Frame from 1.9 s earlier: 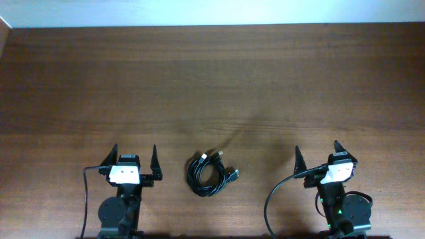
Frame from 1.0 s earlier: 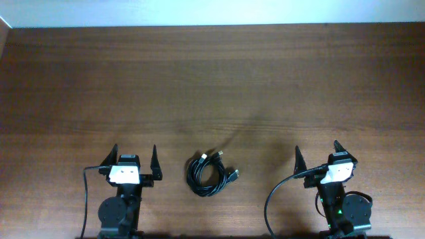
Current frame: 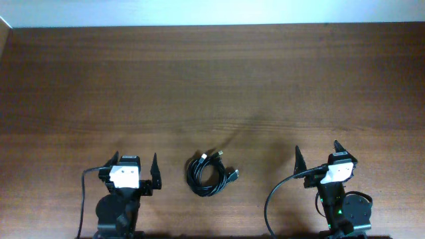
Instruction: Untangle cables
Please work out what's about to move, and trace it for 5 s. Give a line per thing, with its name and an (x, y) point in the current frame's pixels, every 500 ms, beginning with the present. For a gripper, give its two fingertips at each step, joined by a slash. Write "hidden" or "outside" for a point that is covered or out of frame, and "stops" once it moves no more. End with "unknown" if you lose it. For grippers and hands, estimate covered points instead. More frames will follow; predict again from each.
black cable bundle: (210, 175) (210, 175) (210, 175) (211, 176) (212, 177) (216, 179) (228, 159) (252, 160) (257, 164) (264, 187) (242, 186)
robot's left gripper: (119, 152)/(155, 153) (130, 138)/(166, 145) (164, 157)/(196, 163) (168, 187)/(199, 177) (187, 203)/(212, 185) (197, 200)/(210, 187) (202, 161)/(203, 161) (234, 136)/(234, 137) (241, 146)/(241, 146) (256, 160)/(256, 161) (248, 163)/(248, 164)
robot's right gripper: (298, 146)/(333, 141) (298, 146)/(333, 141) (298, 146)/(333, 141) (298, 146)/(333, 141) (298, 146)/(333, 141) (298, 146)/(333, 141) (298, 146)/(333, 141) (298, 146)/(333, 141) (295, 149)/(329, 141) (286, 185)/(315, 166) (281, 192)/(298, 167)

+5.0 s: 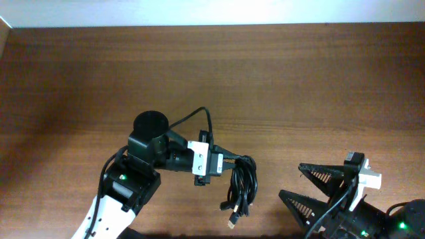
black cable bundle: (242, 186) (266, 181) (277, 180) (286, 181) (283, 204) (278, 185) (282, 169) (292, 177) (295, 170) (290, 170) (277, 189)
robot's left gripper: (248, 163)/(248, 164) (274, 161)/(273, 162) (289, 163)/(289, 164) (288, 161)/(288, 161) (280, 176)/(280, 177) (279, 182)/(279, 183) (259, 138)/(259, 138) (282, 161)/(282, 162) (280, 147)/(290, 171) (239, 152)/(242, 187) (254, 154)/(245, 189)
robot's right gripper: (281, 192)/(298, 167) (279, 199)/(288, 177) (282, 193)/(285, 185) (292, 175)/(292, 174) (305, 163)/(305, 163) (292, 172)/(321, 160) (286, 182)/(311, 173) (289, 179)/(310, 169) (301, 170)/(302, 169) (289, 175)/(289, 174) (284, 186)/(284, 186)

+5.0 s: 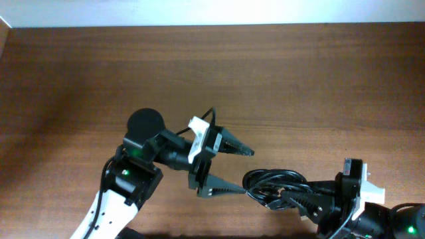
black cable bundle: (277, 189) (279, 187) (285, 178) (284, 177) (286, 155) (278, 132) (277, 164) (280, 166) (278, 166) (275, 168) (275, 168)
robot's left gripper: (252, 157)/(244, 194) (265, 168)/(259, 185) (263, 177)/(262, 182) (267, 170)/(266, 174) (276, 144)/(276, 147) (265, 114)/(267, 116) (267, 149)/(268, 152) (271, 140)/(272, 162) (246, 124)/(252, 154) (256, 137)/(257, 157) (267, 159)/(266, 160)
robot's right gripper: (284, 186)/(284, 186) (285, 184)/(285, 184) (284, 180)/(306, 146) (291, 170)/(293, 167) (297, 156)/(298, 156) (283, 182)/(300, 155) (287, 175)/(306, 154) (291, 160)/(291, 160) (290, 156)/(291, 156) (285, 163)/(285, 162) (277, 175)/(290, 153)

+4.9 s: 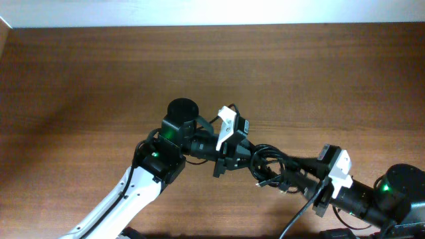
black cable bundle: (274, 167) (281, 175) (279, 169) (278, 166) (280, 166) (274, 167) (260, 153) (251, 139) (254, 135) (263, 138) (268, 141)
robot's left gripper: (266, 160)/(266, 161) (270, 168)/(270, 169) (258, 145)/(258, 154) (260, 153)/(260, 153) (263, 160)/(263, 160) (259, 150)/(259, 150) (247, 135)/(247, 136) (223, 124)/(224, 125) (247, 121)/(247, 121) (249, 135)/(249, 135) (264, 134)/(265, 134)
robot's right gripper: (282, 167)/(286, 160) (278, 166)/(286, 152) (281, 158)/(281, 158) (280, 156)/(280, 156) (273, 165)/(288, 138) (277, 149)/(277, 148) (276, 149)/(276, 148) (273, 151)/(273, 151) (274, 138)/(274, 138) (268, 137)/(268, 137) (274, 139)/(285, 128)

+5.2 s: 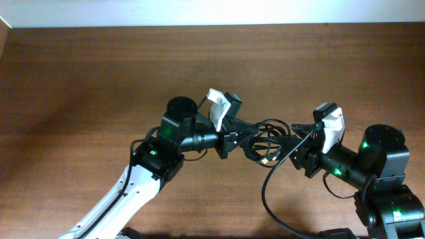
black cable bundle: (268, 143) (258, 153) (257, 145) (259, 150) (260, 148) (261, 151) (263, 153) (267, 145) (270, 137) (274, 128) (279, 147)
robot's left gripper: (257, 129)/(257, 130) (246, 139)/(246, 140) (246, 126)/(246, 126) (251, 140)/(251, 140) (249, 136)/(250, 136) (250, 135)/(250, 135) (252, 138)/(252, 139) (259, 154)/(259, 154) (253, 136)/(253, 136) (256, 116)/(256, 116) (264, 133)/(264, 133)
robot's right gripper: (278, 136)/(291, 127) (283, 136)/(297, 127) (272, 160)/(281, 149) (273, 152)/(282, 140) (284, 138)/(296, 128) (280, 149)/(291, 139) (278, 150)/(288, 139) (306, 119)/(323, 112) (302, 144)/(323, 133) (292, 157)/(315, 142) (292, 151)/(313, 137)

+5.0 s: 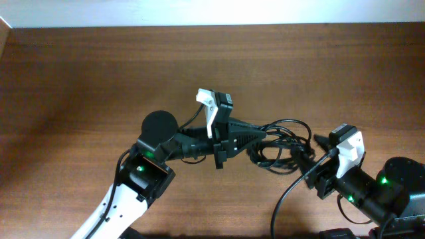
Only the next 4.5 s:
black cable bundle: (279, 147) (275, 143) (274, 135) (274, 139) (274, 144) (274, 148) (270, 143) (266, 139) (261, 143) (257, 144)
robot's left gripper: (264, 133)/(264, 133) (259, 126)/(260, 127) (244, 123)/(244, 123) (244, 117)/(244, 117) (257, 130)/(257, 130) (265, 140)/(265, 140) (249, 122)/(249, 122) (254, 126)/(254, 126) (255, 127)/(255, 127) (247, 119)/(248, 124)
robot's right gripper: (292, 151)/(313, 137) (304, 143)/(304, 143) (323, 138)/(324, 138) (326, 158)/(327, 158) (288, 163)/(311, 144) (294, 150)/(295, 149) (320, 142)/(324, 142) (295, 151)/(317, 141) (280, 157)/(297, 137) (269, 147)/(269, 147)

